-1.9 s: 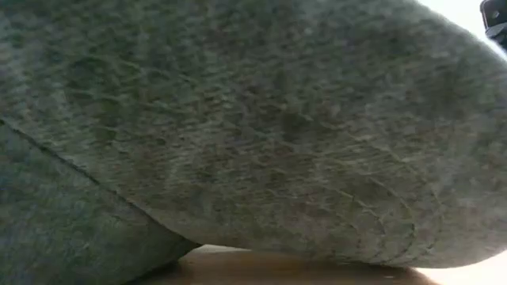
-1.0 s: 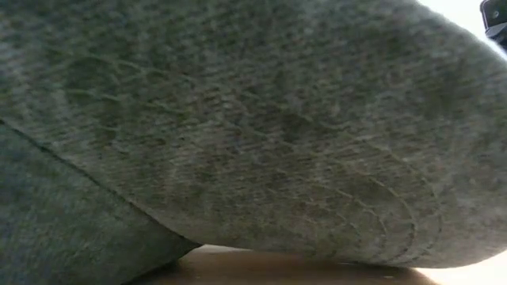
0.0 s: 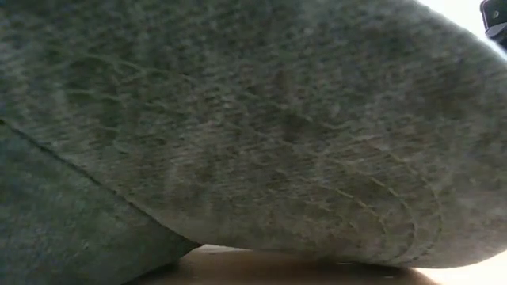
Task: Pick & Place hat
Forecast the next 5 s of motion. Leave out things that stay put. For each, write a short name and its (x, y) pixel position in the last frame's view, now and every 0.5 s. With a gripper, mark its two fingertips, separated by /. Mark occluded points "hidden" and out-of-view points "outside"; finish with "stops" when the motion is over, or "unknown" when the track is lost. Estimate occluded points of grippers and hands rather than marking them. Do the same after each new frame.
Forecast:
robot gripper: (495, 99)/(505, 99) (478, 82)/(493, 88) (461, 65)/(481, 76) (446, 48)/(467, 65) (431, 40)/(457, 60) (431, 33)/(455, 53) (452, 59)/(478, 72) (467, 79)/(495, 87) (463, 75)/(491, 87) (452, 40)/(479, 59) outside

